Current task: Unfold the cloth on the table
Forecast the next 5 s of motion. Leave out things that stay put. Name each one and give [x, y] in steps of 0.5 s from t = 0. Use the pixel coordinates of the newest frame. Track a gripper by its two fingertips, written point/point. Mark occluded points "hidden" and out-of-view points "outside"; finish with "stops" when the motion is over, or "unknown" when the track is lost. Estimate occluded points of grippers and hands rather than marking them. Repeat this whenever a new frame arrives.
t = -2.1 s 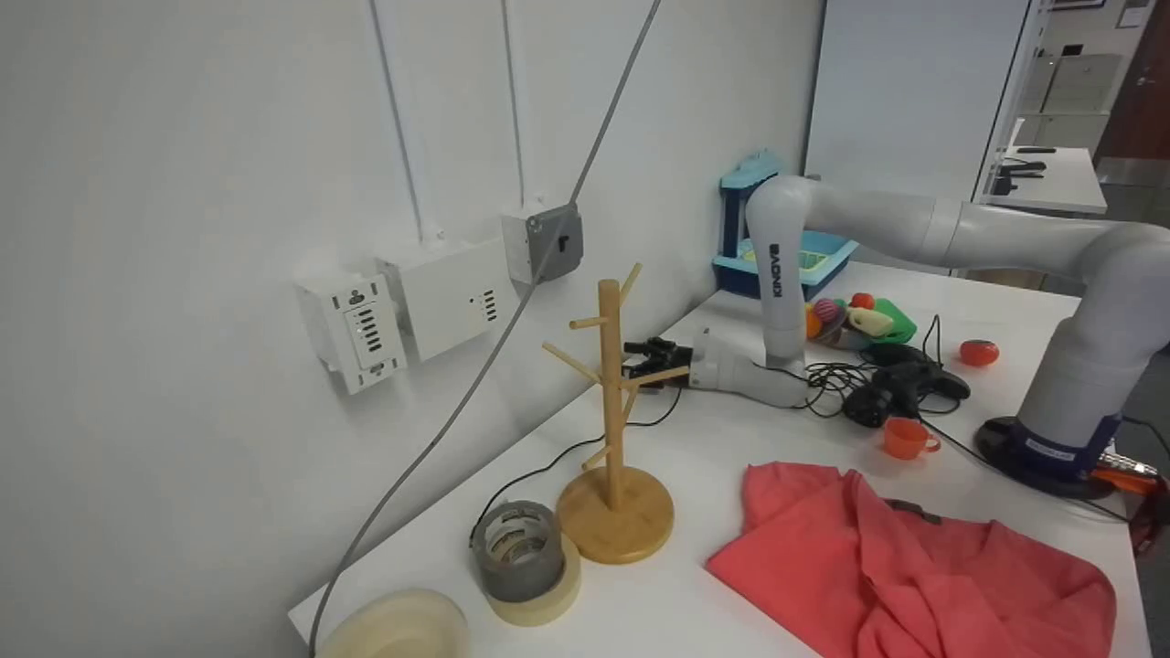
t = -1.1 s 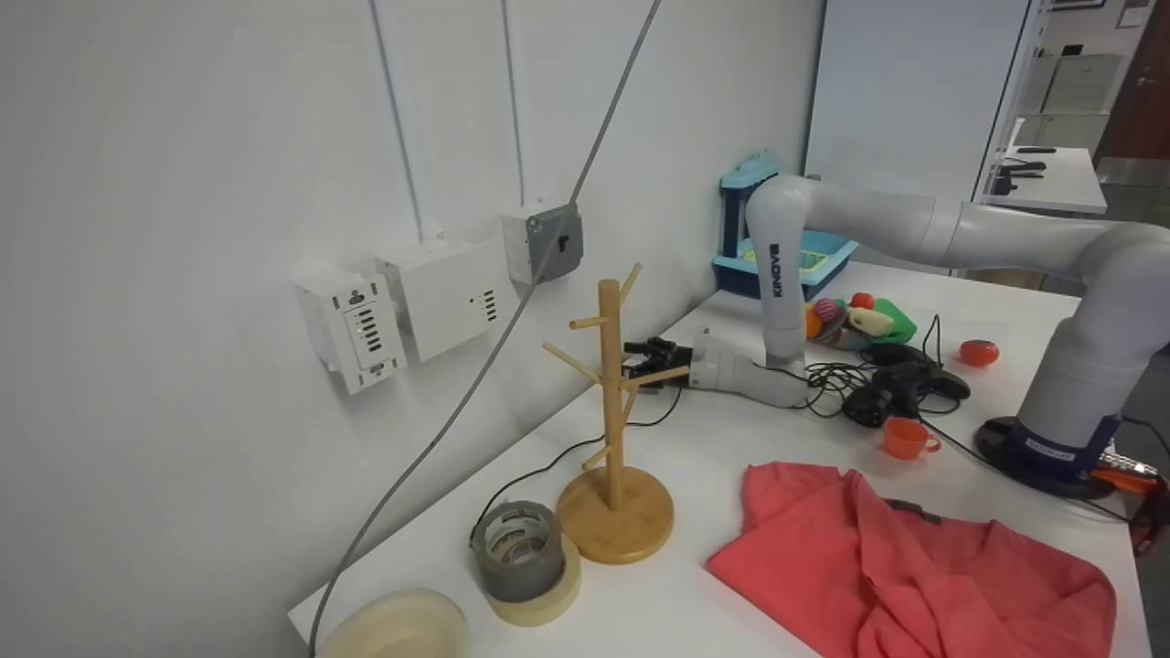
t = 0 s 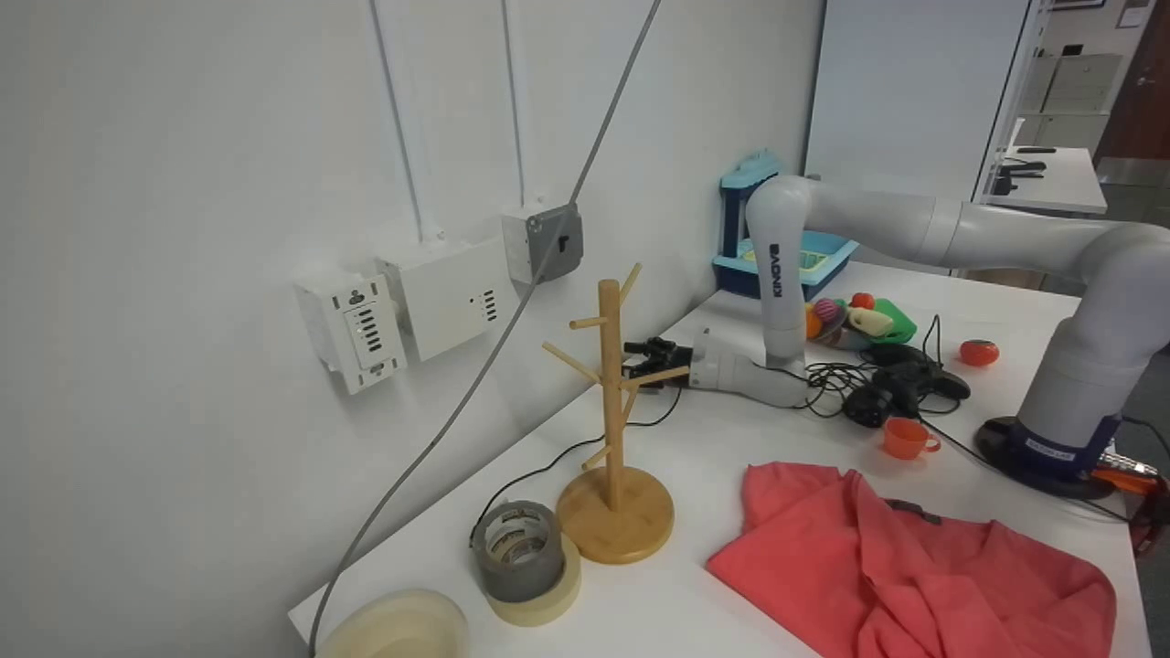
gripper: outside outside outside outside outside [1157, 503]/[1100, 550] [1082, 542]/[1007, 565] [1083, 556]/[1008, 579] [1045, 573]/[961, 579] [1022, 580]/[935, 576] [988, 575]/[906, 569]

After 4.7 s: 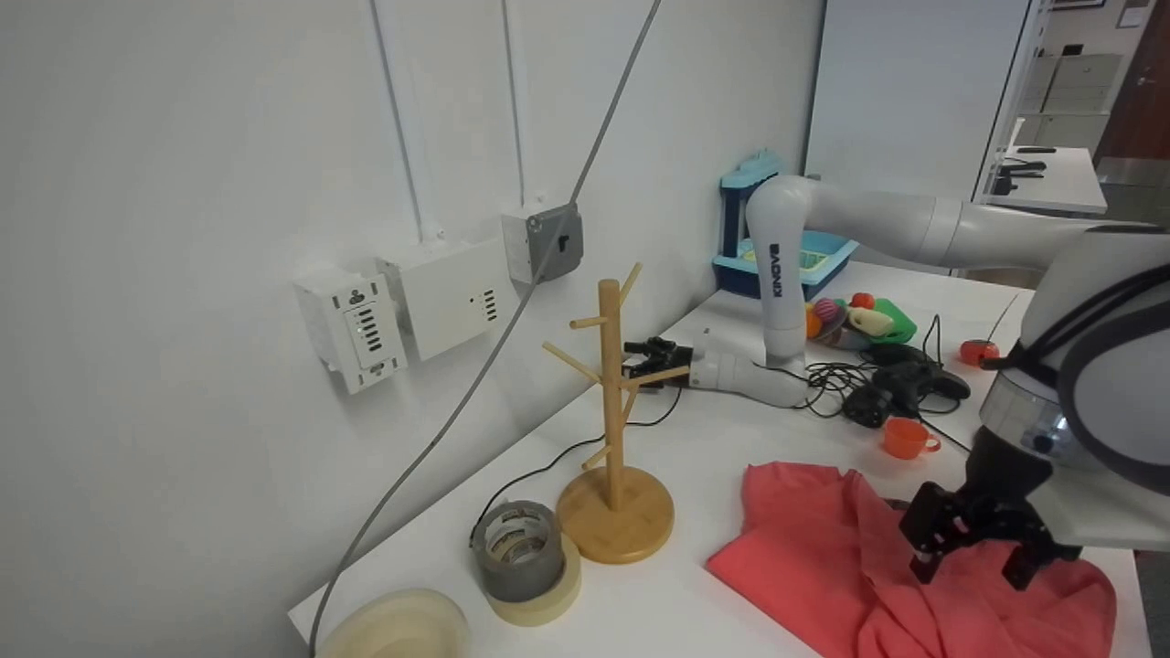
gripper: [1010, 581]/[925, 577] [972, 573]/[892, 566] [937, 583]/[887, 577] [925, 567]/[892, 563] [991, 584]/[913, 578] [1021, 610]/[928, 604] [988, 585]/[902, 578] [982, 597]/[909, 591] [950, 599]/[927, 597] [940, 608]/[936, 607] outside

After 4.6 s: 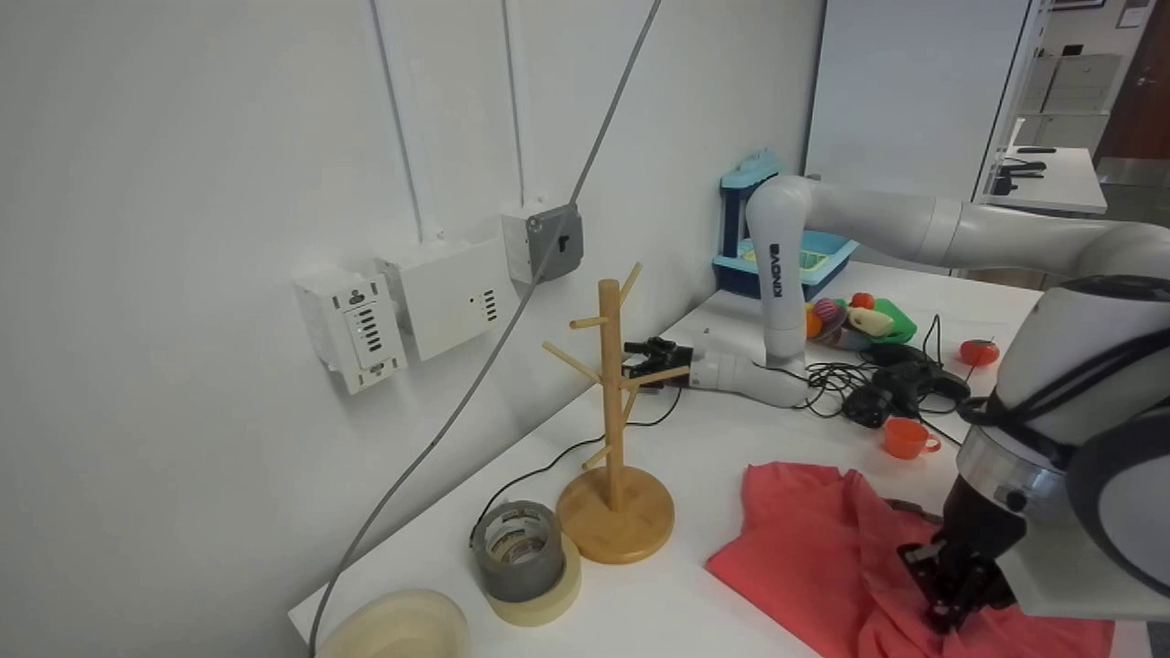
gripper: [942, 622]/[938, 622] outside outside outside outside outside outside [950, 561]/[878, 593] [923, 540]/[846, 555] [921, 543]/[843, 556] [920, 534]/[843, 539]

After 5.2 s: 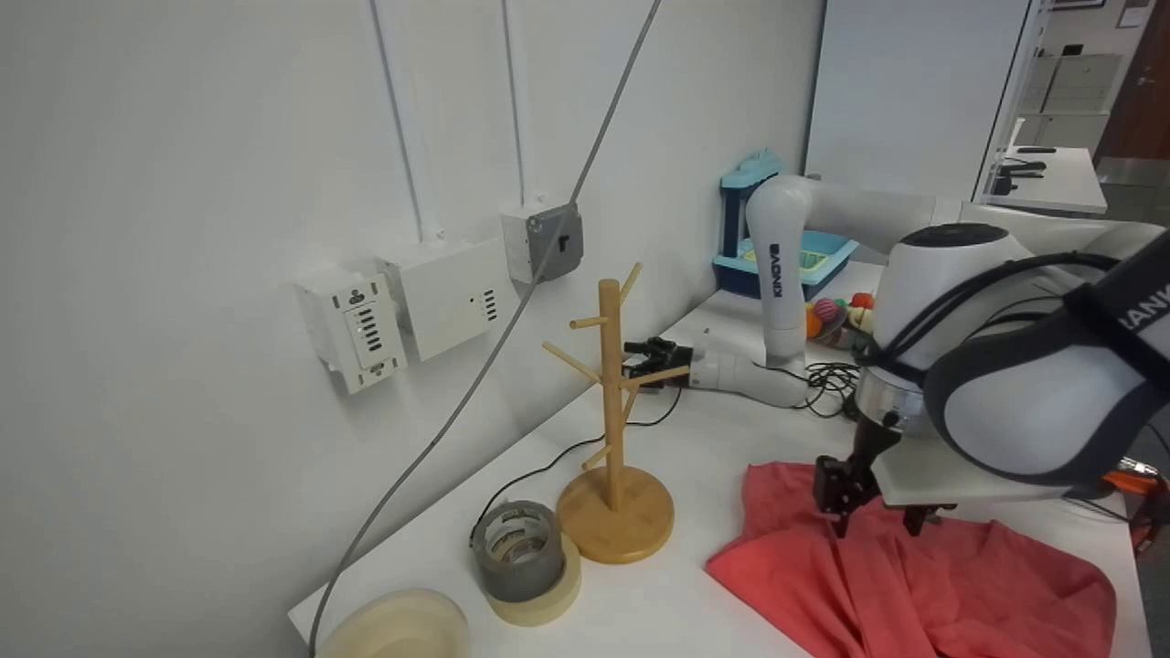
red printed shirt: [918, 589] [918, 589] [916, 589] [915, 589] [913, 589] [905, 593] [897, 596] [889, 597] [880, 599] stops
gripper: [908, 529]/[841, 531] [880, 527]/[841, 528] [851, 529]/[847, 529] [814, 507]/[811, 507] [748, 548]/[745, 549] outside outside outside outside outside outside

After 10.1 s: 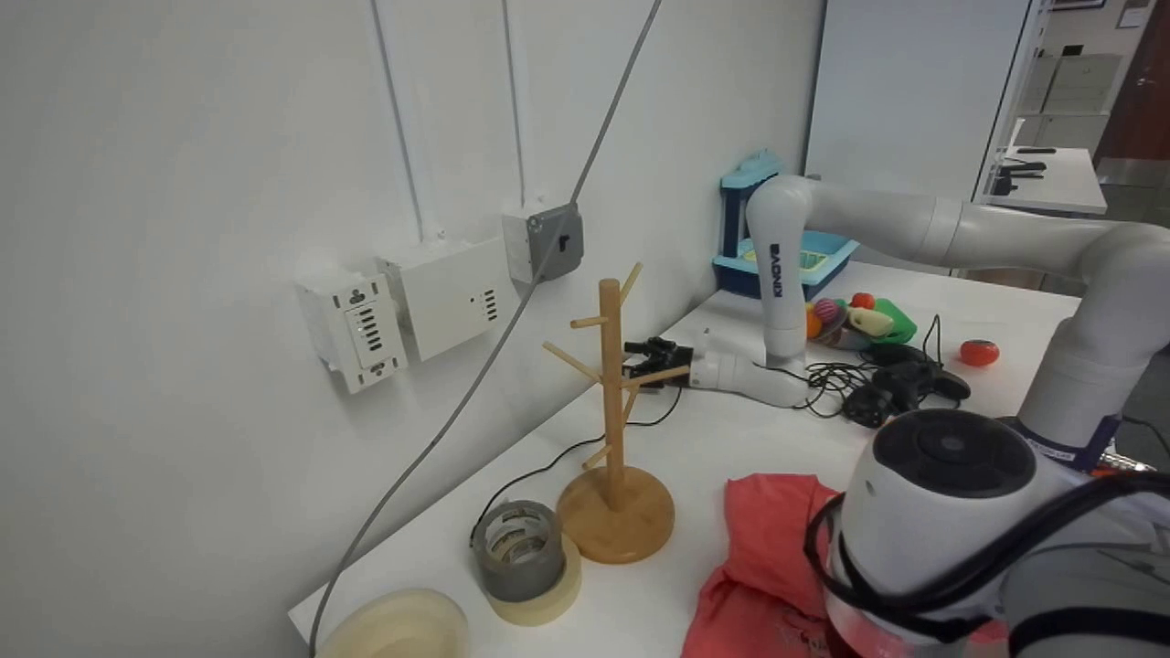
red printed shirt: [876, 600] [876, 600] [868, 595] [856, 589] [846, 583] stops
gripper: outside [869, 643]/outside [861, 626]/outside [845, 588]/[783, 617] [839, 582]/[773, 600] [836, 595]/[766, 607] [832, 587]/[763, 600] [860, 568]/[792, 593] [913, 537]/[844, 571] [994, 527]/[927, 564] [1074, 530]/[1016, 574]

